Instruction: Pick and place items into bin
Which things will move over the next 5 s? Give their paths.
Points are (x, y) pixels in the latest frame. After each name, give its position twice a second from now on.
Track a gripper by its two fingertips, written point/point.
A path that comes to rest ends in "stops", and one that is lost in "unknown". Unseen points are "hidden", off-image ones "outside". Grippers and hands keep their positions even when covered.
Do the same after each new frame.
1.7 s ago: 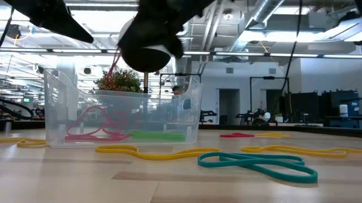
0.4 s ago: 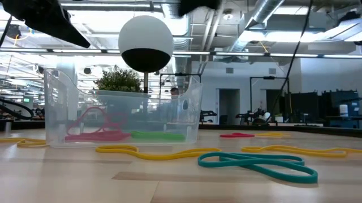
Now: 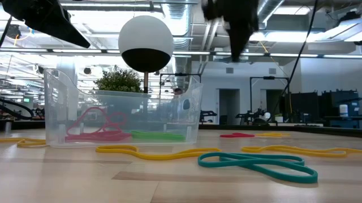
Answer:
red rubber band: (237, 135) (237, 135) (237, 135) (237, 135) (237, 135) (237, 135) (236, 135) (227, 122) (171, 66) (102, 15) (95, 69)
robot's right gripper: (235, 65)/(235, 65) (246, 113)/(246, 113) (234, 116)/(234, 115) (242, 137)/(241, 136) (238, 139)/(237, 138) (241, 136)/(239, 134) (240, 138)/(239, 138) (233, 134)/(232, 134) (166, 2)/(166, 2) (97, 21)/(97, 21) (98, 62)/(98, 62)

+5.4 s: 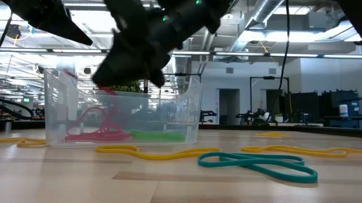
red rubber band: (97, 93) (99, 111) (100, 128) (101, 135) stops
robot's left gripper: (92, 43)/(91, 43) (92, 43)/(91, 43) (91, 44)/(90, 44) (87, 49)/(86, 48) stops
robot's right gripper: (95, 84)/(98, 87) (89, 60)/(97, 69) (227, 33)/(224, 42) (258, 79)/(257, 80) (267, 123)/(270, 122) (274, 142)/(275, 139) (252, 118)/(252, 118) (244, 83)/(244, 83) (278, 136)/(274, 128) (260, 127)/(256, 122) (267, 140)/(263, 135)

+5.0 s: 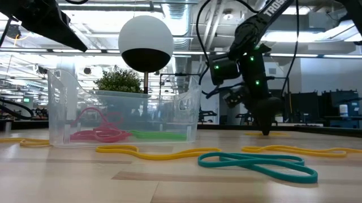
yellow rubber band: (266, 134) (265, 134) (234, 97) (203, 61) (168, 88) (138, 113) (129, 122) stops
yellow rubber band: (24, 142) (24, 142) (24, 142) (24, 142) (24, 142) (24, 142) (24, 142) (24, 142) (25, 142) (26, 142) (48, 38)
robot's left gripper: (87, 49)/(85, 49) (87, 49)/(86, 49) (87, 49)/(85, 49) (87, 49)/(86, 49) (88, 49)/(87, 48) (86, 50)/(85, 49) (47, 68)/(41, 63) (16, 117)/(7, 118) (19, 146)/(10, 150) (2, 140)/(2, 140) (29, 4)/(29, 4)
robot's right gripper: (267, 140)/(263, 135) (265, 141)/(264, 141) (247, 119)/(247, 119) (194, 41)/(194, 41) (145, 53)/(145, 53) (143, 92)/(145, 93) (130, 67)/(133, 70) (130, 67)/(135, 71) (142, 46)/(146, 55) outside outside

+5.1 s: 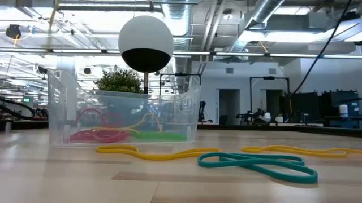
yellow rubber band: (53, 17) (129, 41) (118, 98) (121, 120) (119, 129) stops
yellow rubber band: (301, 151) (301, 151) (301, 151) (301, 151) (301, 151) (301, 151) (301, 151) (301, 151) (301, 151) (300, 150) (294, 148)
robot's left gripper: outside (125, 4)/(125, 4) (137, 65)/(137, 65) (124, 95)/(122, 95) (136, 90)/(133, 89) (162, 64)/(159, 59) (154, 65)/(150, 60) (152, 67)/(148, 63) stops
robot's right gripper: outside (303, 51)/(298, 59) (295, 50)/(291, 58) (295, 49)/(291, 58) (294, 53)/(290, 61) (272, 81)/(271, 88) (239, 85)/(240, 92) (270, 71)/(266, 78) (298, 138)/(293, 140) (287, 149)/(281, 150) (281, 170)/(277, 168)

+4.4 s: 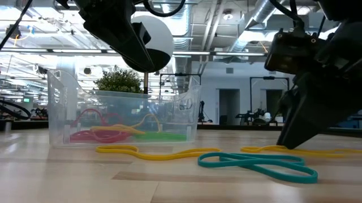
yellow rubber band: (301, 151) (295, 148) (290, 145) (195, 46) (141, 60) (141, 108) (144, 125) (147, 129) stops
robot's left gripper: (152, 67)/(148, 63) (152, 67)/(148, 63) (152, 67)/(148, 63) (113, 3)/outside outside (111, 5)/(107, 0) (112, 4)/(108, 0) (113, 2)/outside outside (175, 80)/(168, 71) (174, 133)/(167, 136)
robot's right gripper: (288, 149)/(283, 150) (279, 171)/(274, 169) (249, 139)/(249, 139) (177, 19)/(177, 19) (140, 58)/(140, 58) (123, 104)/(123, 104) (118, 101)/(122, 101) (139, 11)/(142, 17) outside outside outside

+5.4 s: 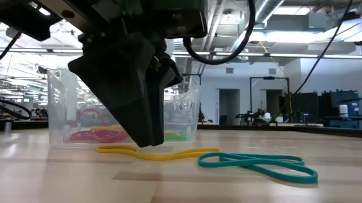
yellow rubber band: (157, 152) (157, 152) (150, 85) (144, 17) (140, 60) (138, 91) (137, 120) (137, 131) stops
robot's left gripper: (161, 139)/(153, 140) (157, 161)/(149, 166) (146, 126)/(146, 126) (126, 5)/(126, 5) (135, 43)/(135, 43) (138, 103)/(138, 103) (118, 123)/(118, 123) (119, 123)/(119, 123) (122, 122)/(118, 123) (102, 96)/(87, 91) outside

